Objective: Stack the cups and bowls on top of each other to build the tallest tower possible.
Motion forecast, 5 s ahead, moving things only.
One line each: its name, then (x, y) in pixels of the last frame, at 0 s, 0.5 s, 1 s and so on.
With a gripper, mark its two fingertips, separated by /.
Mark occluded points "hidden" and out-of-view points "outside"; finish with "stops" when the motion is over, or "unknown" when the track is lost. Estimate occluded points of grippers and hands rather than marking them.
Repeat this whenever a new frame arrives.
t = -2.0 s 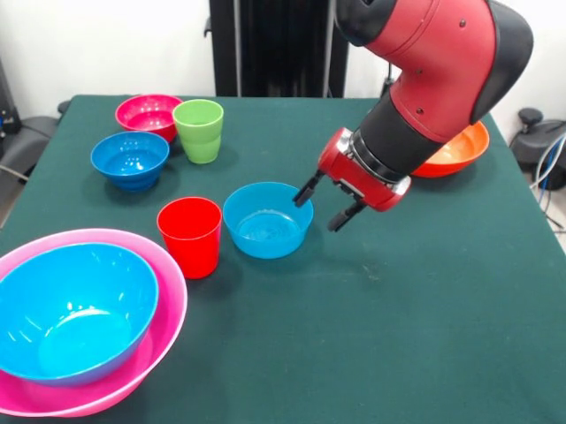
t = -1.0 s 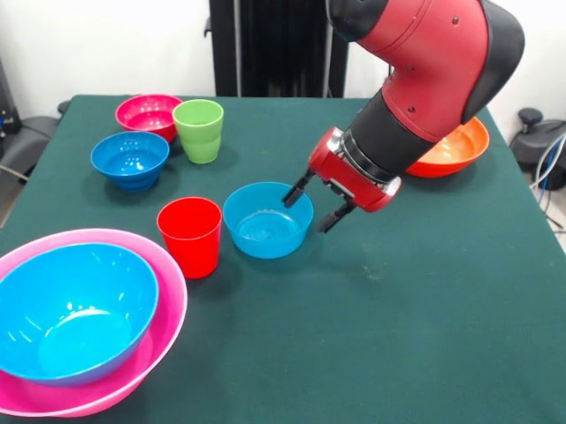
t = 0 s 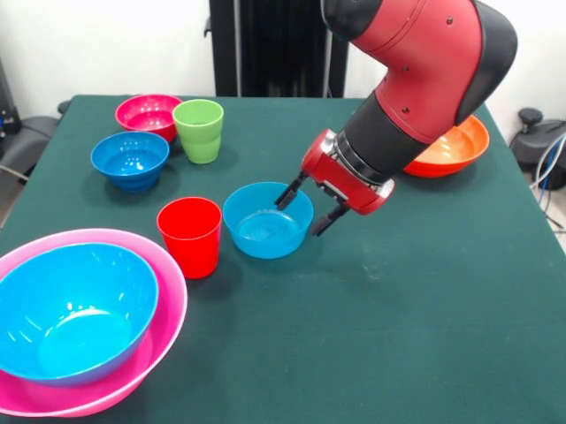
gripper: (311, 232)/(285, 213) (310, 232)/(284, 213) (310, 235)/(284, 216) (310, 239)/(284, 220) (305, 235)/(289, 224) (297, 230)/(297, 230) (299, 231)/(297, 230) (313, 241)/(287, 221) (314, 241)/(288, 222) (312, 240)/(286, 221) (308, 241)/(282, 222)

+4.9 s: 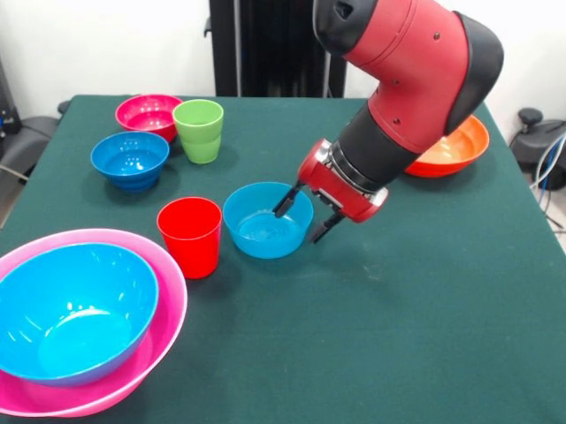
translucent blue bowl: (268, 220) (268, 220) (267, 211) (269, 203) (274, 193) (279, 156) (272, 119) (246, 85) (215, 60) (222, 74) (248, 79)
gripper: (308, 241)/(283, 221) (305, 244)/(281, 225) (296, 235)/(296, 235) (300, 234)/(300, 234) (305, 225)/(305, 225) (312, 185)/(312, 185) (303, 150)/(303, 150) (283, 112)/(283, 112) (241, 87)/(241, 87) (260, 103)/(260, 103) (294, 108)/(294, 108)

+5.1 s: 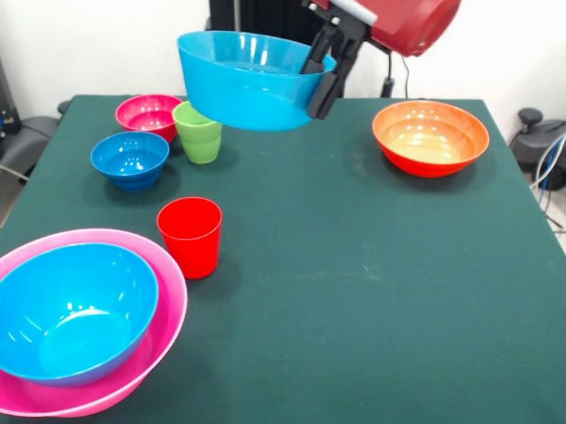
translucent blue bowl: (254, 80) (253, 99) (210, 167) (189, 191) (204, 170) (224, 128) (216, 91) (168, 120) (123, 165) (130, 187) (135, 184)
gripper: (300, 108)/(300, 108) (307, 127)/(307, 127) (273, 195)/(273, 195) (249, 240)/(249, 240) (269, 226)/(269, 226) (291, 171)/(291, 171) (295, 121)/(295, 121) (236, 149)/(236, 149) (204, 206)/(204, 206) (212, 231)/(212, 231) (220, 227)/(220, 227)

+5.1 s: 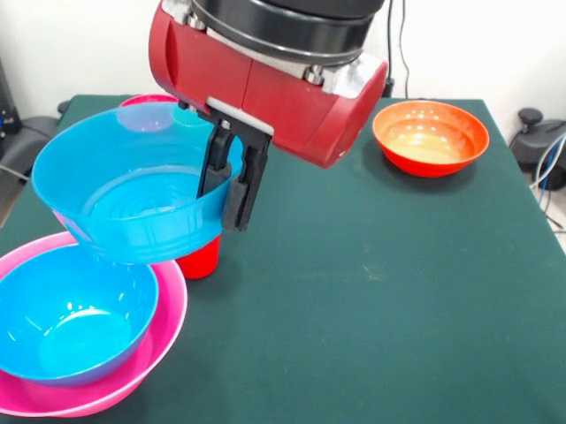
translucent blue bowl: (136, 182) (114, 186) (94, 213) (101, 242) (106, 250) (85, 251) (77, 251) (75, 253) (66, 259) (28, 271) (18, 274)
gripper: (221, 224)/(221, 224) (202, 225)/(202, 225) (183, 254)/(183, 254) (197, 286)/(197, 286) (201, 292)/(201, 292) (182, 293)/(182, 293) (174, 294)/(174, 294) (174, 296)/(174, 296) (165, 302)/(165, 302) (126, 314)/(126, 314) (117, 314)/(117, 314)

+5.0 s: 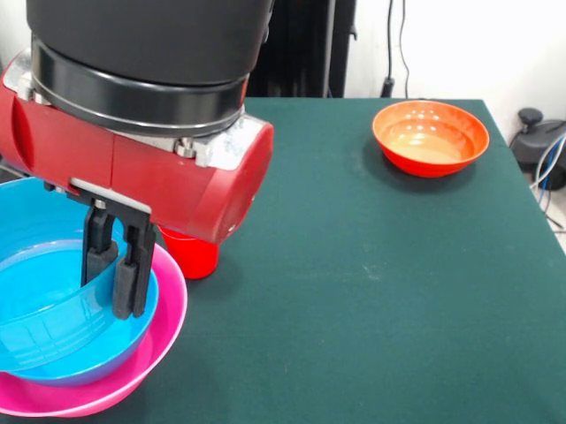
translucent blue bowl: (18, 274) (18, 274) (17, 275) (25, 280) (38, 284) (51, 283) (42, 278) (27, 273) (26, 271) (33, 271) (69, 275)
gripper: (117, 314)/(117, 314) (116, 314)/(116, 314) (115, 316)/(115, 316) (119, 321)/(119, 321) (138, 328)/(138, 328) (148, 326)/(148, 326) (137, 324)/(137, 324) (114, 320)/(114, 320) (112, 319)/(112, 319) (122, 319)/(122, 319) (156, 321)/(156, 321)

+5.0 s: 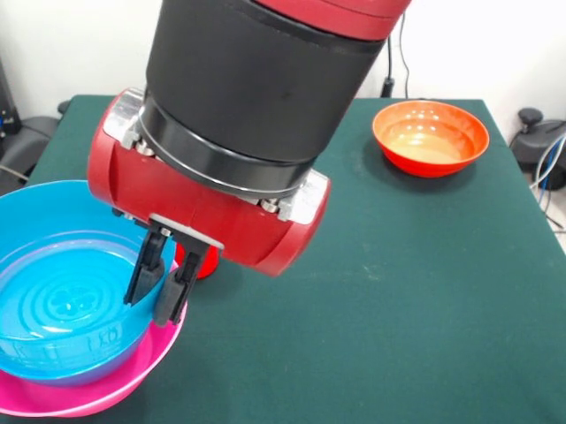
translucent blue bowl: (69, 275) (69, 275) (69, 275) (59, 274) (57, 274) (57, 274) hidden hidden hidden hidden hidden
large blue bowl: (73, 314) (73, 314) (73, 314) (73, 314) (73, 314) (72, 317) (71, 329) (73, 258) (75, 239) stops
large pink bowl: (77, 322) (77, 322) (77, 322) (77, 322) (77, 322) (77, 324) (75, 332) (76, 260) (77, 241) stops
gripper: (155, 320)/(155, 320) (158, 320)/(158, 320) (157, 320)/(157, 320) (149, 320)/(149, 320) (145, 320)/(145, 320) (145, 320)/(145, 320) (156, 324)/(135, 315) (180, 334)/(111, 305) stops

